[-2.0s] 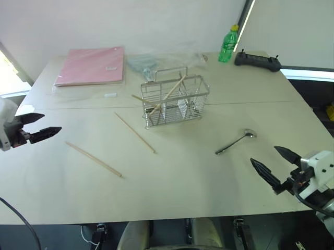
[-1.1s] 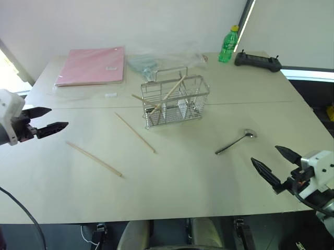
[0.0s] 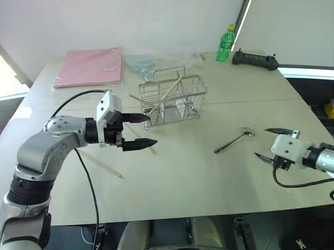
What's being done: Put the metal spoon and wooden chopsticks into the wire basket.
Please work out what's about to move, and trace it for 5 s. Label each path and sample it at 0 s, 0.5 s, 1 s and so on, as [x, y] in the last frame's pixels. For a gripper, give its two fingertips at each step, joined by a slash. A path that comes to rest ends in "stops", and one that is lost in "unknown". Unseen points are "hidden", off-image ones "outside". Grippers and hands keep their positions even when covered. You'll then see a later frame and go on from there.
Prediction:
metal spoon: [236, 140] [234, 140] [233, 140] [233, 140] [229, 137] [217, 94] [224, 27] [196, 49] [192, 89] [195, 89] [198, 89]
left gripper: [151, 118]/[158, 141] [152, 120]/[159, 145] [150, 124]/[159, 149] [149, 127]/[157, 153] [151, 122]/[158, 149] [148, 102]/[157, 128] [149, 98]/[158, 123] [150, 96]/[159, 121] [148, 96]/[156, 120] [134, 102]/[141, 116] [121, 107]/[125, 112]
right gripper: [254, 153]/[264, 130] [245, 147]/[241, 124] [242, 149]/[232, 128] [235, 141]/[231, 129] [232, 136]/[232, 133] [219, 101]/[221, 98] [220, 30]/[222, 27] [192, 54]/[198, 51] [187, 76]/[205, 68] [204, 106]/[220, 92] [221, 136]/[235, 116]

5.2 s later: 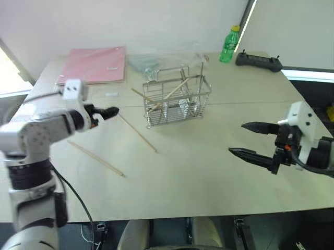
wooden chopstick: [137, 132] [137, 132] [138, 131] [139, 131] [140, 132] [140, 132] [139, 130] [128, 117] [122, 89] [150, 62] [167, 62]
left gripper: [116, 109]/[119, 110] [112, 118]/[122, 119] [113, 116]/[126, 114] [116, 117]/[128, 113] [118, 118]/[125, 115] [120, 117]/[122, 116] [119, 116]/[121, 115] [105, 101]/[108, 100] [104, 63]/[107, 62] [149, 23]/[152, 24] [174, 0]/[186, 2]
right gripper: [228, 148]/[241, 126] [223, 142]/[237, 122] [220, 140]/[235, 121] [218, 140]/[234, 121] [217, 142]/[233, 122] [217, 144]/[233, 123] [217, 142]/[233, 123] [218, 142]/[234, 122] stops

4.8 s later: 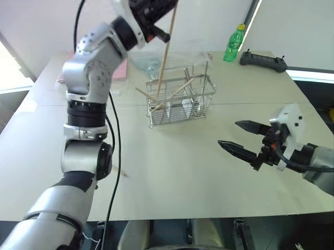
wooden chopstick: [168, 47] [165, 85] [158, 99] [154, 99] [157, 98] [157, 98] [156, 99] [160, 98] [150, 99] [150, 101] [151, 102]
wooden chopstick: [99, 157] [99, 157] [99, 157] hidden hidden hidden hidden [56, 78] [151, 21] [159, 56] [164, 78]
left gripper: [175, 0]/[178, 1] [171, 0]/[196, 5] outside [76, 99]/[95, 96] [70, 145]/[86, 140] [75, 145]/[82, 142] [78, 145]/[80, 144] [31, 59]/[34, 58] outside outside [157, 1]/[178, 9]
right gripper: [218, 141]/[234, 123] [220, 138]/[239, 121] [217, 139]/[234, 122] [213, 140]/[229, 123] [212, 139]/[229, 122] [210, 146]/[225, 128] [210, 144]/[225, 126] [209, 140]/[225, 122] [208, 140]/[224, 123] [212, 138]/[229, 123] [214, 138]/[232, 122]

